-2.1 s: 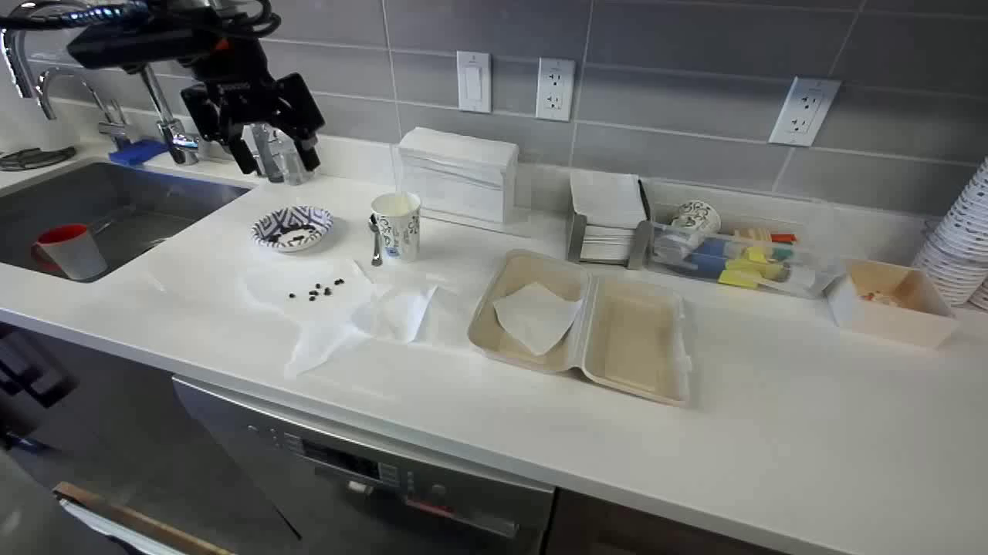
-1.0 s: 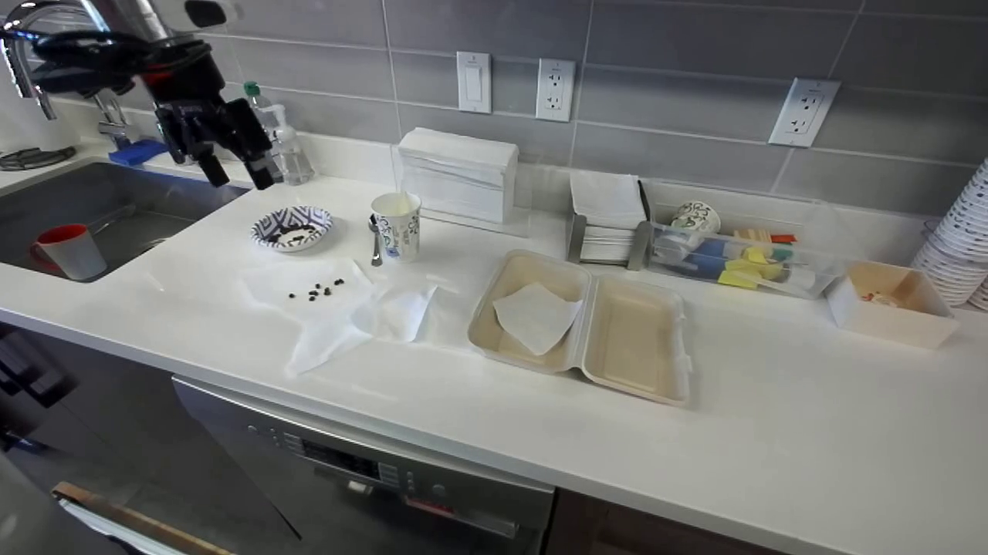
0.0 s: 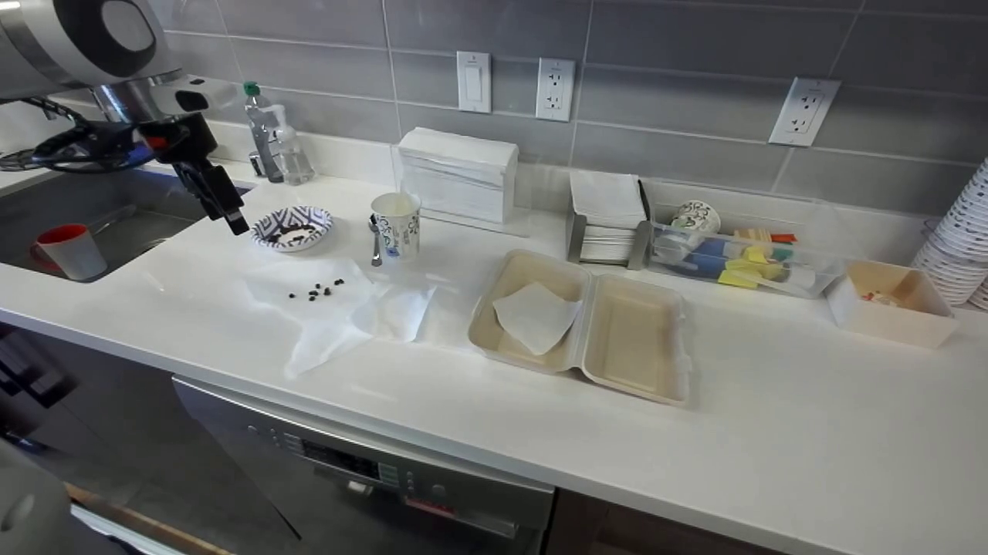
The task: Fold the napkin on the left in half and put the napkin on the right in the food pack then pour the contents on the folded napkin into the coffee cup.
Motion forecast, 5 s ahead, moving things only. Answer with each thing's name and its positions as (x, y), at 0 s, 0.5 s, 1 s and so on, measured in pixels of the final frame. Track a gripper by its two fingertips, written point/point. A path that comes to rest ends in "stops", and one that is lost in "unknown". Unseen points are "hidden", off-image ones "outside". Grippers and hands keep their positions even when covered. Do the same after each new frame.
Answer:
large white napkin: (313, 308) (313, 308) (313, 308) (313, 308) (316, 312) (317, 315) (301, 303) (279, 295) (268, 302) stops
creased white napkin: (404, 313) (404, 313) (404, 313) (404, 313) (407, 313) (410, 313) (401, 308) (397, 297) (393, 290) stops
dark coffee beans: (318, 290) (318, 290) (318, 290) (318, 290) (321, 293) (323, 295) (310, 286) (285, 283) (276, 289) (268, 293) (265, 296)
gripper: (245, 231)/(222, 218) (245, 251)/(222, 238) (261, 266)/(236, 254) (265, 272)/(246, 265) (265, 274)/(257, 272) (262, 279)/(262, 279) (248, 256)/(247, 256) (215, 256)/(215, 256) (198, 276)/(197, 276) (182, 275)/(182, 275) (186, 274)/(186, 274)

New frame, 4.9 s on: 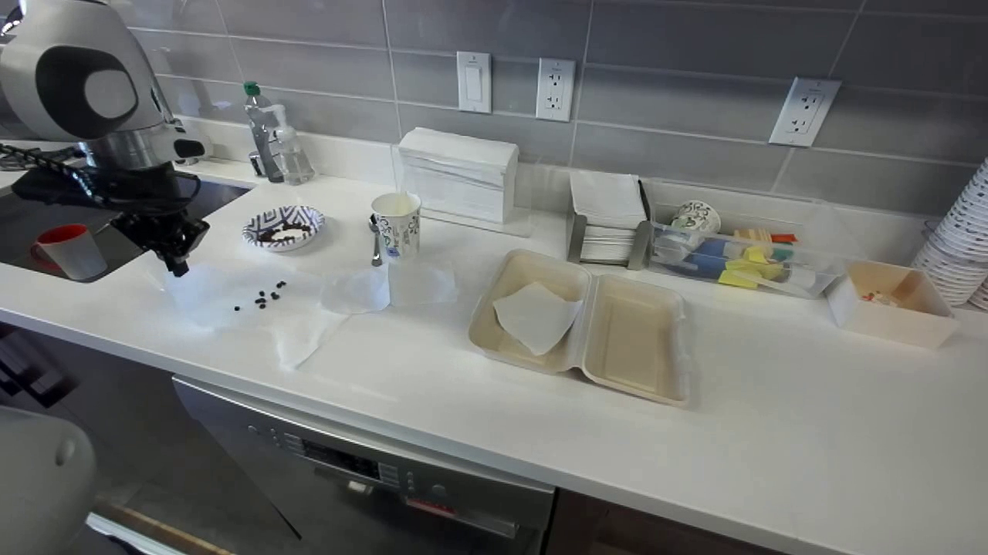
large white napkin: (259, 305) (276, 306) (291, 308) (299, 314) (297, 315) (294, 316) (290, 316) (285, 316) (282, 314) (284, 308) (287, 305)
creased white napkin: (391, 287) (391, 287) (392, 287) (392, 287) (394, 291) (397, 296) (396, 301) (396, 306) (394, 308) (392, 300) (390, 296)
gripper: (183, 273)/(182, 273) (215, 263)/(215, 263) (272, 265)/(272, 265) (321, 291)/(320, 290) (336, 321)/(336, 320) (338, 323)/(337, 322) (333, 330)/(329, 326) (340, 335)/(323, 320) (339, 336)/(322, 322) (341, 324)/(324, 310) (335, 315)/(327, 309)

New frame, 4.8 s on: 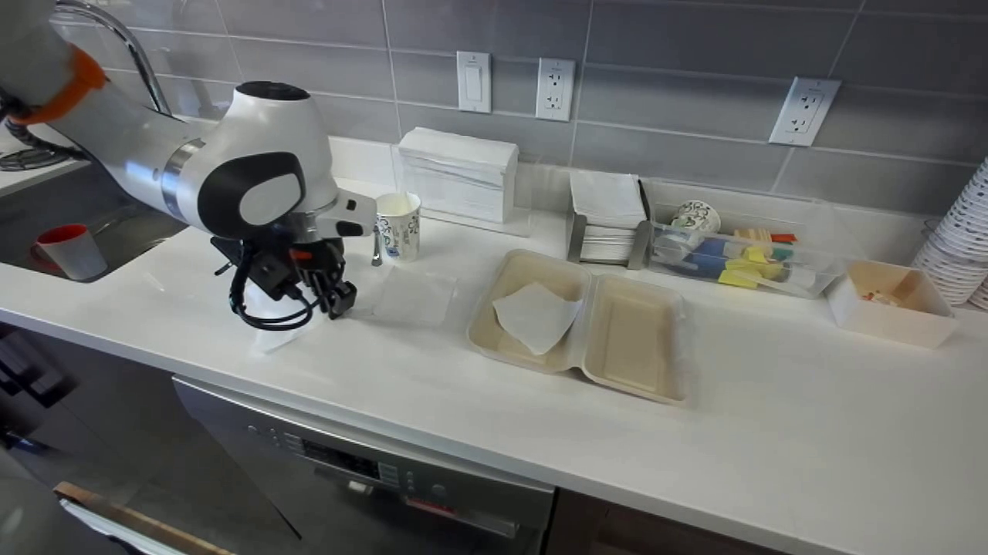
creased white napkin: (391, 298) (389, 295) (390, 293) (390, 292) (394, 290) (409, 287) (423, 283) (438, 277) (455, 267) (478, 244) (515, 239)
gripper: (337, 317)/(327, 309) (333, 313)/(326, 308) (324, 310)/(324, 309) (323, 309)/(323, 309) (342, 311)/(342, 310) (345, 310)/(345, 310) (372, 292)/(372, 292) (406, 278)/(406, 278) (414, 271)/(414, 271) (439, 235)/(439, 235) (498, 210)/(498, 210)

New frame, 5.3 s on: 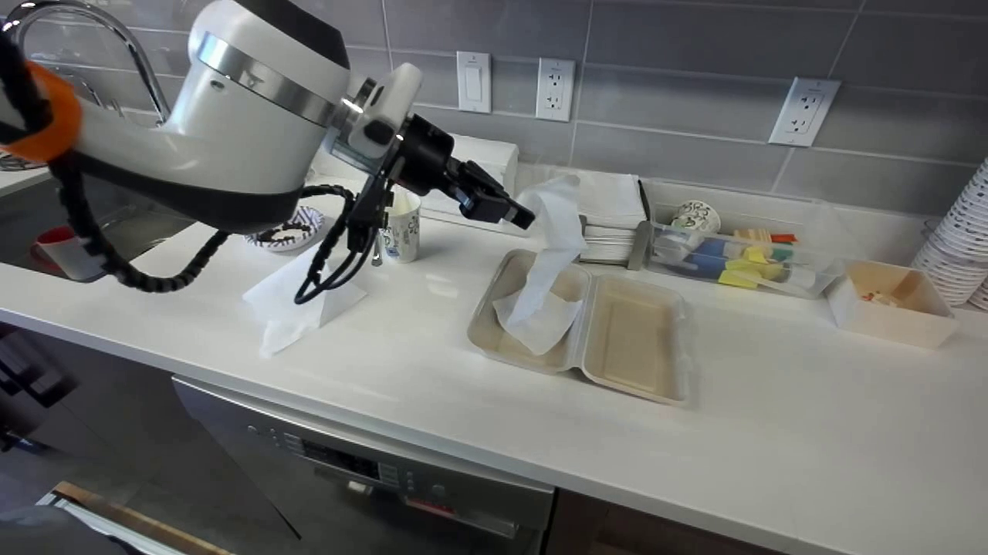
creased white napkin: (548, 251) (573, 289) (577, 308) (581, 327) (584, 342) stops
gripper: (529, 219)/(529, 219) (546, 268)/(545, 265) (523, 270)/(510, 253) (473, 282)/(446, 258) (417, 309)/(385, 287) (392, 288)/(356, 267) (373, 286)/(334, 264) (360, 301)/(318, 280) (350, 313)/(307, 294) stops

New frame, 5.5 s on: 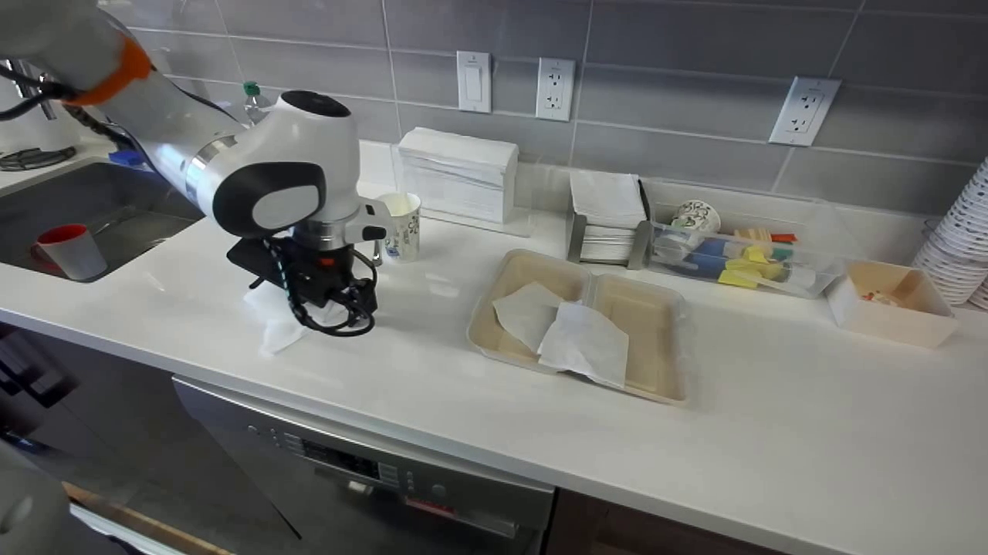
large white napkin: (301, 301) (299, 301) (296, 299) (294, 296) (292, 293) (295, 291) (298, 290) (301, 288) (303, 281) (303, 276) (303, 272)
gripper: (352, 324)/(308, 302) (350, 328)/(305, 306) (350, 328)/(305, 308) (340, 318)/(302, 304) (333, 313)/(303, 302) (325, 306)/(308, 300) (328, 297)/(317, 294) (326, 295)/(322, 294) (317, 279)/(316, 279) (309, 264)/(308, 264) (305, 258)/(304, 258)

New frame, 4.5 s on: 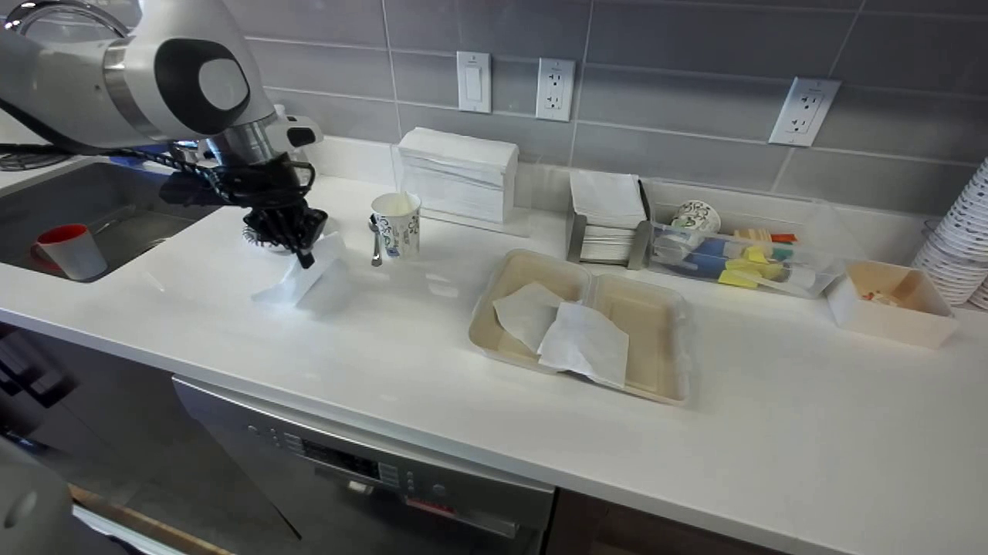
large white napkin: (303, 276) (303, 273) (303, 267) (297, 246) (291, 222) (291, 214) (296, 202) (304, 193) (329, 179) (353, 170) (376, 163)
gripper: (309, 265)/(309, 265) (305, 258)/(304, 258) (302, 250)/(301, 250) (299, 230)/(298, 230) (293, 201)/(292, 201) (294, 192)/(293, 192) (298, 181)/(297, 181) (306, 173)/(305, 173) (330, 158)/(329, 158) (354, 153)/(353, 153) (372, 145)/(371, 145)

